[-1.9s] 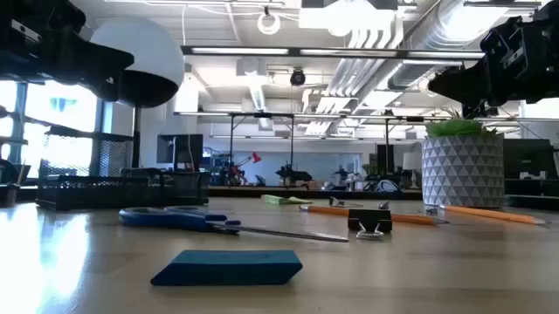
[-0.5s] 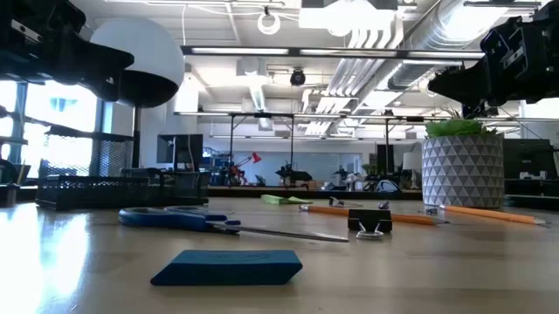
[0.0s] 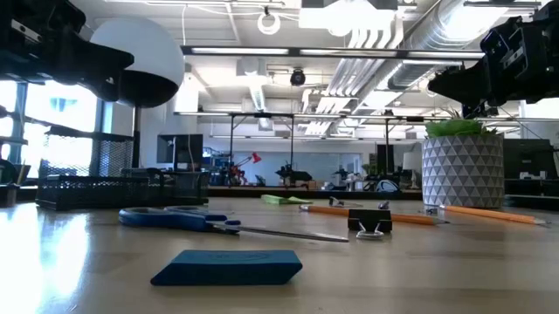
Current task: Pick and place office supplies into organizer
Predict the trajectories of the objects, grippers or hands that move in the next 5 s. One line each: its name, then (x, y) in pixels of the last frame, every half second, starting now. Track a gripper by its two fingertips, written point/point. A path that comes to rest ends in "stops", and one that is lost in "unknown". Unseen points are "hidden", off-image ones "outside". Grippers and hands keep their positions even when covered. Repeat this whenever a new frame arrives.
robot's left gripper: (133, 60)/(133, 59) (133, 60)/(133, 59) (133, 60)/(133, 59) (133, 60)/(133, 59) (133, 60)/(133, 59) (132, 58)/(132, 58) (132, 57)/(132, 57) (136, 36)/(136, 36) (161, 29)/(161, 29) (203, 36)/(203, 36) (211, 47)/(211, 47)
robot's right gripper: (428, 89)/(428, 89) (428, 89)/(428, 89) (428, 88)/(428, 89) (428, 89)/(428, 89) (428, 89)/(428, 89) (428, 89)/(428, 89) (427, 86)/(427, 86) (425, 83)/(425, 84) (409, 81)/(407, 87) (380, 109)/(380, 113) (350, 149)/(355, 151)

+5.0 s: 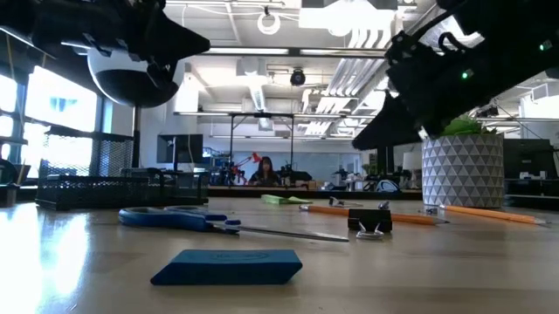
orange pencil: (374, 215) (374, 215) (372, 215) (369, 214) (368, 213) (371, 156) (381, 61) (370, 4) (339, 5) (331, 7) (324, 10)
robot's left gripper: (211, 47)/(211, 47) (210, 53)/(210, 53) (210, 54)/(210, 54) (209, 56)/(209, 56) (209, 59)/(209, 59) (208, 59)/(208, 59) outside outside outside outside outside
robot's right gripper: (350, 149)/(355, 151) (333, 198)/(338, 196) (341, 216)/(346, 213) (347, 220)/(347, 220) (344, 219)/(345, 218) (335, 161)/(336, 160) (344, 24)/(344, 24) outside outside outside outside

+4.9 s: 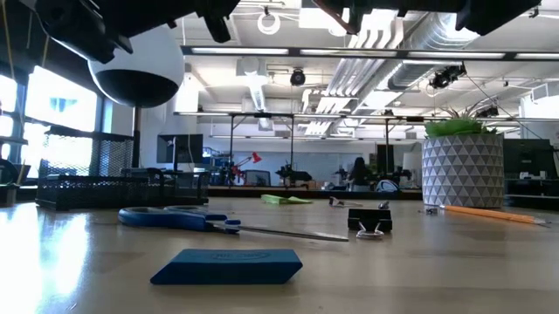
orange pencil: (327, 8) (315, 18) (314, 17) (291, 26) (268, 35) (245, 44) (164, 51) (129, 87) (117, 99) (113, 140) (112, 150)
robot's left gripper: outside outside outside outside (271, 1)/outside (243, 37)/(243, 36) (159, 20)/(159, 20) (125, 54)/(125, 54) (124, 60)/(124, 60) (128, 79)/(130, 73) (150, 44)/(151, 35)
robot's right gripper: outside outside outside outside (281, 10)/(282, 15) (282, 55)/(285, 60) (285, 68)/(288, 73) (286, 69)/(288, 74) (288, 76)/(291, 81) (289, 80)/(292, 84) (289, 81)/(292, 86)

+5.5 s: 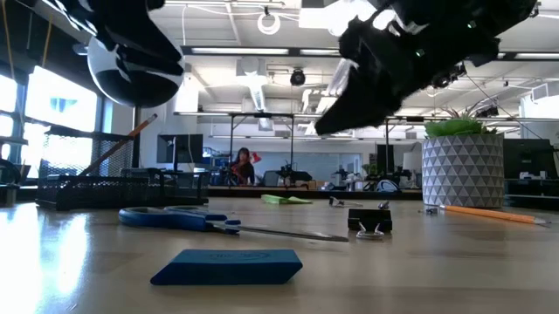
orange pencil: (494, 215) (494, 215) (494, 215) (495, 214) (496, 213) (493, 189) (473, 144) (446, 144) (435, 179) (425, 207) (425, 207)
small binder clip: (341, 202) (341, 202) (341, 202) (341, 202) (341, 202) (341, 202) (341, 202) (338, 202) (330, 202) (323, 202) (323, 202)
robot's left gripper: (184, 73)/(183, 62) (246, 44)/(247, 31) (267, 39)/(269, 26) (267, 39)/(268, 27) (267, 41)/(268, 29) (266, 45)/(267, 33) (271, 20)/(272, 5) outside (276, 8)/outside (276, 12)/outside (276, 12)/outside
robot's right gripper: (318, 134)/(319, 137) (410, 151)/(416, 151) (470, 193)/(478, 193) (469, 208)/(478, 210) (479, 217)/(480, 217) (476, 201)/(476, 201) (424, 76)/(424, 76) (393, 32)/(393, 32) (388, 115)/(392, 116) (393, 181)/(405, 178) (404, 192)/(418, 190)

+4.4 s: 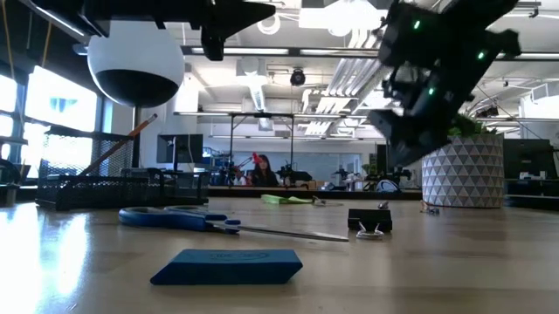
orange pencil: (425, 207) (425, 207) (425, 207) (421, 207) (412, 207) (407, 208) (396, 196) (385, 185) (378, 205) (377, 210) (377, 210)
tiny metal clip: (430, 211) (430, 211) (430, 211) (430, 211) (438, 211) (453, 213) (453, 213) (453, 213) (453, 213) (453, 213) hidden
dark blue pen: (383, 206) (383, 206) (383, 206) (383, 206) (382, 206) (378, 206) (371, 206) (363, 207) stops
robot's left gripper: (276, 10)/outside (276, 12)/outside (277, 8)/outside (277, 11)/outside outside outside outside outside outside outside outside
robot's right gripper: (390, 171)/(402, 169) (407, 194)/(420, 191) (410, 196)/(426, 194) (409, 200)/(426, 201) (414, 211)/(429, 213) (422, 213)/(426, 214) (423, 195)/(425, 195) (394, 96)/(394, 96) (383, 118)/(384, 118) (370, 195)/(384, 193) (380, 213)/(390, 213)

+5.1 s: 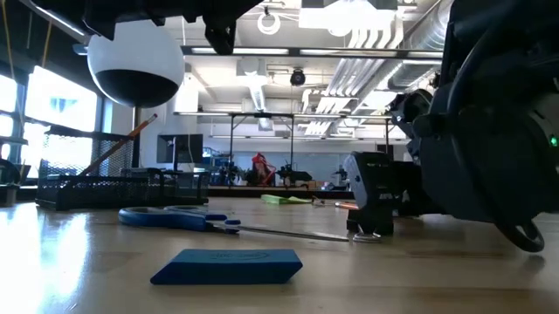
orange pencil: (377, 210) (374, 193) (371, 175) (369, 116) (367, 46) hidden hidden hidden hidden (332, 3) (312, 1)
robot's left gripper: outside outside outside outside (280, 13)/outside (282, 26)/(280, 9) outside outside outside outside (302, 14)/outside
robot's right gripper: (381, 215)/(390, 215) (390, 221)/(391, 221) (385, 190)/(386, 190) (378, 38)/(378, 39) (379, 17)/(380, 18) outside outside outside outside outside outside

